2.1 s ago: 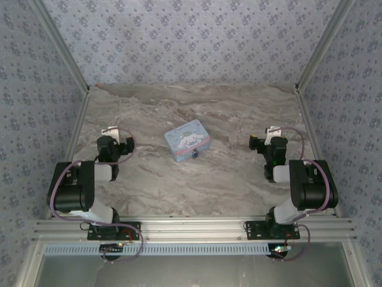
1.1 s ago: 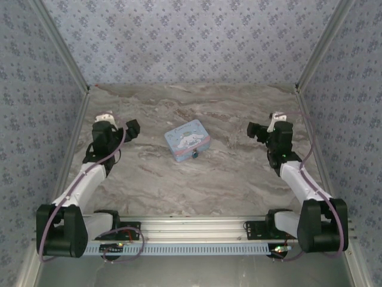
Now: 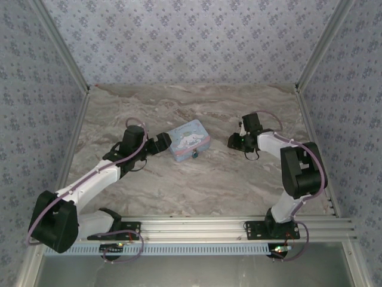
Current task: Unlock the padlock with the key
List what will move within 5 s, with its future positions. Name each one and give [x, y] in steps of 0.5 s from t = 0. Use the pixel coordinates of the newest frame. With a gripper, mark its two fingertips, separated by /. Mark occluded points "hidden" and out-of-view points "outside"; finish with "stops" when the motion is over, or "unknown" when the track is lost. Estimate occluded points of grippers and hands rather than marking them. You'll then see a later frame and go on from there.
robot's left gripper: [152, 146]/[168, 139] [151, 147]/[167, 140] [151, 148]/[167, 140] [150, 148]/[167, 140] [161, 144]/[172, 133] [183, 146]/[186, 133] [198, 149]/[198, 137] [200, 145]/[200, 136] [200, 142]/[200, 139] stops
robot's right gripper: [230, 144]/[237, 146] [230, 143]/[235, 144] [230, 144]/[233, 145] [230, 147]/[230, 147] [226, 141]/[226, 141] [211, 137]/[212, 137] [200, 142]/[200, 142] [198, 144]/[198, 144] [198, 143]/[199, 143] [199, 143]/[199, 143] [203, 142]/[205, 142]

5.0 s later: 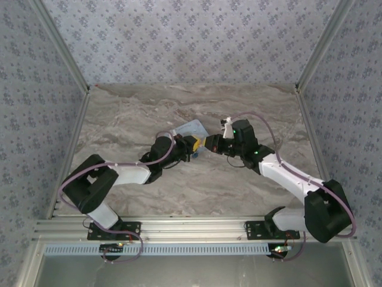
small silver key: [202, 142] [199, 140] [195, 138] [192, 135] [190, 131] [191, 131] [195, 133] [200, 134] stops
robot's left gripper: [199, 139]/[199, 139] [187, 124]/[187, 124] [192, 123]/[192, 123] [192, 123]/[192, 123] [192, 122]/[192, 122] [192, 122]/[192, 122] [188, 122]/[190, 121] [193, 128]/[198, 126] [200, 130]/[202, 128] stops
robot's right gripper: [203, 142]/[204, 142] [218, 138]/[223, 141] [201, 139]/[206, 139] [192, 135]/[195, 136] [192, 133]/[193, 133] [193, 132]/[193, 132] [201, 136]/[201, 136] [202, 136]/[202, 136] [201, 135]/[201, 135] [202, 135]/[202, 135] [204, 135]/[205, 136]

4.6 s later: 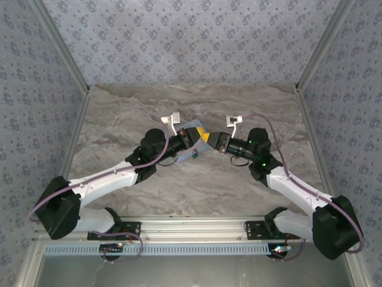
small silver key: [201, 134] [202, 134] [200, 136] [213, 141] [226, 148] hidden hidden hidden hidden hidden hidden
robot's left gripper: [202, 130]/[202, 130] [201, 129]/[201, 129] [201, 130]/[201, 130] [195, 129]/[200, 127] [185, 124]/[199, 122] [199, 129]/[214, 130] [203, 136]/[218, 137] [207, 142]/[221, 144] [207, 140]/[221, 143] [206, 136]/[220, 138] [209, 141]/[224, 144]
robot's right gripper: [203, 136]/[204, 136] [204, 135]/[205, 136] [202, 137]/[202, 137] [206, 138]/[206, 139] [231, 152]/[231, 152] [242, 157]/[242, 157] [244, 158]/[244, 158] [247, 159]/[248, 159] stops

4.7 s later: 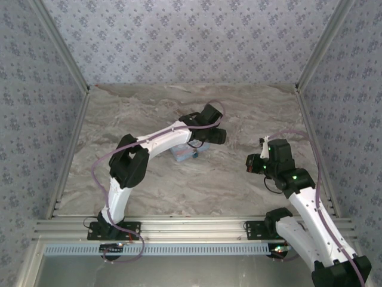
small blue padlock: [195, 154] [192, 157] [190, 158] [188, 160] [188, 160] hidden hidden hidden hidden hidden hidden
small silver key: hidden hidden hidden [225, 150] [204, 145] stops
robot's left gripper: [207, 136]/[221, 138] [209, 145]/[223, 148] [206, 150]/[221, 153] [178, 147]/[194, 147] [174, 161]/[186, 161] [180, 158]/[191, 158] [182, 161]/[192, 163] [185, 160]/[194, 162] [188, 160]/[194, 161] [188, 158]/[194, 159] [189, 158]/[193, 158]
robot's right gripper: [248, 159]/[248, 159] [248, 160]/[248, 160] [245, 158]/[245, 158] [224, 151]/[224, 151] [206, 147]/[206, 147] [203, 147]/[203, 147] stops

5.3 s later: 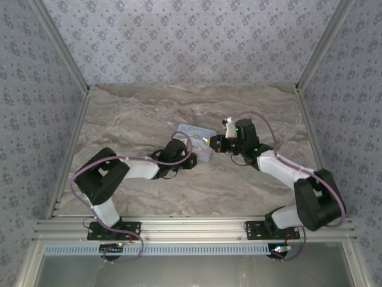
small silver key: [206, 140] [212, 158] [210, 167] [206, 168] [204, 165] [204, 164] [204, 163] stops
robot's right gripper: [208, 141]/[208, 141] [214, 162]/[214, 162] [211, 168]/[212, 168] [208, 168]/[208, 168] [206, 165]/[206, 165] [206, 165]/[206, 165] [205, 163]/[206, 163] stops

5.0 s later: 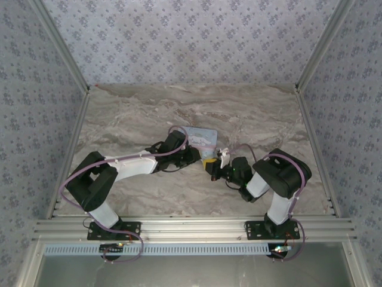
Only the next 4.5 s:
small silver key: [202, 161] [201, 159] [201, 158] [201, 158] [199, 160] [197, 163] stops
robot's left gripper: [197, 159]/[200, 157] [197, 157]/[200, 155] [197, 155]/[199, 153] [198, 156]/[201, 154] [193, 160]/[200, 155] [186, 164]/[193, 158] [189, 164]/[195, 159] [192, 163]/[196, 159] [193, 161]/[195, 159] [193, 159]/[194, 159]
robot's right gripper: [204, 162]/[204, 161] [202, 159]/[203, 159] [201, 156]/[201, 156] [203, 159]/[203, 159] [202, 163]/[202, 163] [198, 166]/[199, 166] [197, 165]/[197, 165] [196, 165]/[197, 165] [196, 163]/[197, 164] [201, 160]/[206, 159]

